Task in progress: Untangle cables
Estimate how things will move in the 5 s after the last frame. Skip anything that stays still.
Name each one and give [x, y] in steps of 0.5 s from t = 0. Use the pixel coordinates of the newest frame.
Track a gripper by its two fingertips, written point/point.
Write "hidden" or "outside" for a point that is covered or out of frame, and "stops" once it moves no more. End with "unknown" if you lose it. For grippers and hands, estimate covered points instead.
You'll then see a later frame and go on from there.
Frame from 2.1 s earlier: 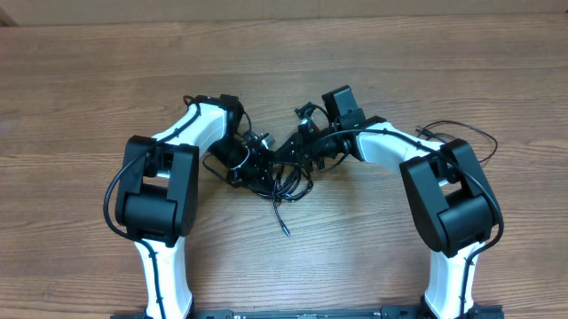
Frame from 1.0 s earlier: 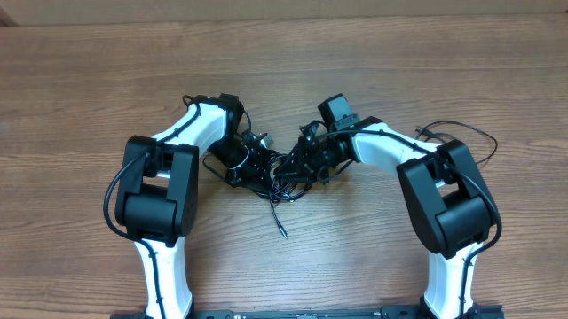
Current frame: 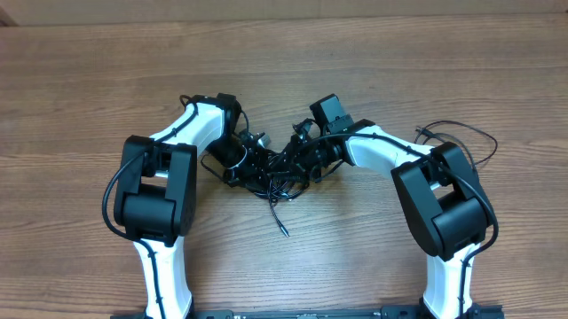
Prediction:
black cable with slim plugs: [277, 185] [276, 184] [275, 181] [275, 177] [278, 173] stops
robot's left gripper: [271, 190]/[271, 190] [271, 189]/[271, 189] [272, 187]/[272, 187] [274, 184]/[274, 184] [273, 177]/[273, 177] [269, 188]/[270, 188] stops
robot's right gripper: [269, 173]/[273, 176] [267, 174]/[270, 176] [266, 171]/[270, 174] [263, 161]/[263, 161] [271, 148]/[271, 148] [296, 90]/[296, 90] [299, 129]/[303, 138] [290, 167]/[304, 171] [275, 175]/[292, 175] [279, 169]/[292, 171] [275, 167]/[275, 167]

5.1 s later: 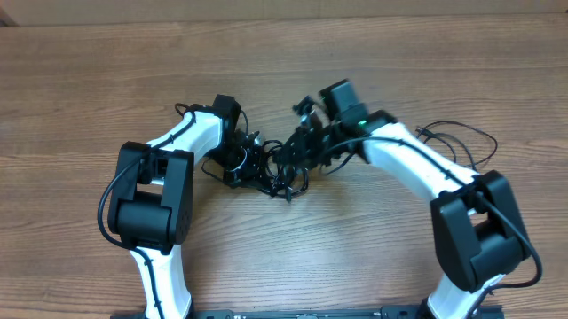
black cable with slim plugs: [280, 171] [285, 170] [285, 171] [285, 173] [284, 172] [281, 170] [279, 169] [277, 169] [276, 169] [259, 176] [216, 166]
black cable with USB plug: [283, 171] [283, 172] [281, 172] [278, 173] [277, 172] [275, 170] [272, 169] [268, 170] [267, 170] [244, 177] [197, 172]
robot's left gripper: [270, 187]/[270, 187] [270, 187]/[270, 187] [254, 166]/[263, 164] [238, 167]/[256, 163] [246, 177]/[267, 173] [249, 175]/[268, 172] [243, 182]/[261, 177] [249, 153]/[270, 150] [252, 164]/[265, 163] [230, 177]/[230, 177] [180, 182]/[181, 182]
robot's right gripper: [276, 159]/[276, 159] [298, 151]/[298, 151] [303, 151]/[316, 155] [285, 168]/[301, 171] [272, 180]/[290, 184] [281, 179]/[281, 179] [282, 177]/[282, 177] [284, 176]/[284, 176] [284, 176]/[284, 176] [286, 178]/[286, 178] [327, 160]/[327, 160]

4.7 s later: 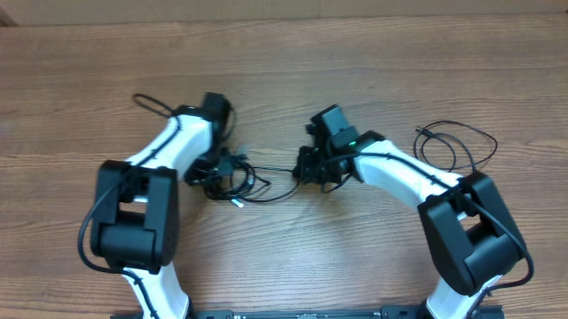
black cable with slim plugs: [248, 180] [207, 160] [220, 158] [262, 172] [269, 176] [268, 175] [267, 174] [267, 173] [263, 167] [259, 160] [246, 157]
black cable with USB plug: [231, 181] [186, 167] [202, 163] [254, 170] [262, 172] [260, 171] [259, 171] [257, 170] [241, 165] [226, 160] [203, 162]
robot's left gripper: [206, 183]/[206, 183] [160, 183]/[161, 183] [188, 173]/[188, 172] [249, 173]/[249, 173] [232, 165]/[249, 160] [229, 180]/[238, 177] [233, 178]/[234, 178] [234, 178]/[234, 178] [233, 178]/[234, 178] [211, 170]/[211, 170] [153, 174]/[153, 173]
robot's right gripper: [299, 174]/[299, 174] [333, 155]/[334, 155] [300, 154]/[322, 158] [291, 164]/[294, 163] [290, 163]/[296, 163] [290, 163]/[296, 163] [282, 159]/[299, 158] [277, 155]/[293, 153] [294, 182]/[294, 182] [336, 158]/[336, 158] [361, 146]/[361, 146]

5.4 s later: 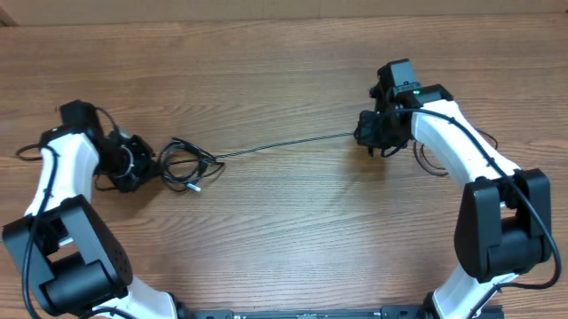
black cable with slim plugs: [235, 155] [244, 151] [252, 146] [254, 146] [257, 143] [261, 140] [263, 139] [262, 139] [262, 140] [263, 140] [272, 145]
black cable with USB plug: [186, 165] [198, 160] [210, 155] [212, 153] [215, 149] [219, 145] [220, 144] [218, 144] [220, 146] [222, 148] [236, 156]
robot's left gripper: [163, 171]/[163, 171] [189, 184]/[224, 167] [196, 181]/[214, 171] [198, 184]/[198, 184] [178, 186]/[191, 179] [200, 176]/[214, 167] [245, 157]/[253, 154] [180, 134]/[194, 127] [241, 184]/[242, 184] [261, 159]/[262, 159] [198, 122]/[198, 122]
robot's right gripper: [365, 140]/[365, 140] [366, 138]/[366, 138] [366, 138]/[366, 138] [365, 138]/[365, 138] [338, 125]/[363, 130] [298, 133]/[331, 135] [290, 138]/[325, 135] [283, 128]/[317, 124] [278, 140]/[312, 136] [270, 146]/[304, 139] [253, 145]/[286, 138]

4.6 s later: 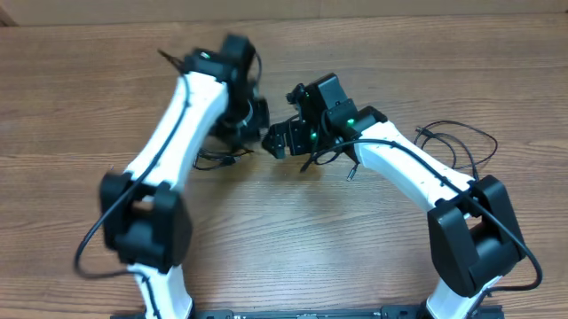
black cable with slim plugs: [263, 140] [275, 146] [287, 153] [296, 158] [296, 155] [296, 151] [291, 149] [279, 145] [223, 139] [188, 144] [189, 158]
black cable with USB plug: [222, 148] [239, 158] [257, 168] [271, 175] [270, 175] [271, 175] [274, 173] [275, 171] [262, 167] [263, 159] [280, 149]
robot's left gripper: [256, 136]/[257, 136] [201, 136]/[201, 136] [253, 169]/[253, 169] [280, 146]/[281, 146] [241, 160]/[257, 156] [251, 176]/[252, 176] [244, 175]/[248, 174] [222, 179]/[244, 171] [198, 178]/[214, 170] [156, 187]/[172, 173] [150, 189]/[166, 174]
robot's right gripper: [265, 146]/[298, 139] [254, 150]/[288, 143] [286, 153]/[323, 152] [306, 141]/[341, 149] [286, 159]/[317, 164] [289, 178]/[302, 180] [307, 170]/[307, 170] [314, 167]/[314, 167] [312, 166]/[312, 166] [324, 157]/[324, 157] [366, 124]/[366, 124]

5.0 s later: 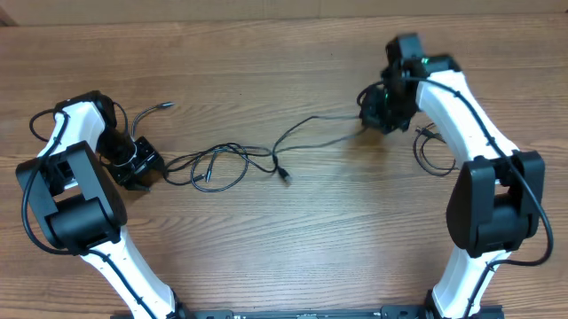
black cable with slim plugs: [189, 158] [211, 141] [323, 123] [329, 121] [328, 122] [328, 122] [329, 122] [331, 121] [331, 121] [316, 122] [232, 132]
black cable with USB plug: [280, 149] [300, 114] [387, 74] [393, 75] [392, 80] [390, 85] [390, 89] [391, 94] [390, 92] [383, 94] [358, 95]
robot's left gripper: [150, 189]/[166, 174] [150, 189]/[166, 175] [151, 189]/[167, 174] [175, 183]/[194, 162] [236, 171]/[257, 153] [267, 168]/[285, 156] [287, 165]/[308, 154] [285, 146]/[299, 134] [276, 131]/[286, 121] [267, 140]/[268, 139] [139, 124]/[139, 124]
robot's right gripper: [366, 124]/[366, 124] [372, 65]/[372, 65] [418, 10]/[418, 10] [412, 25]/[412, 25] [402, 39]/[402, 39] [395, 43]/[395, 43] [393, 51]/[393, 51] [392, 43]/[392, 43] [392, 42]/[392, 42] [392, 42]/[392, 42] [443, 41]/[443, 41]

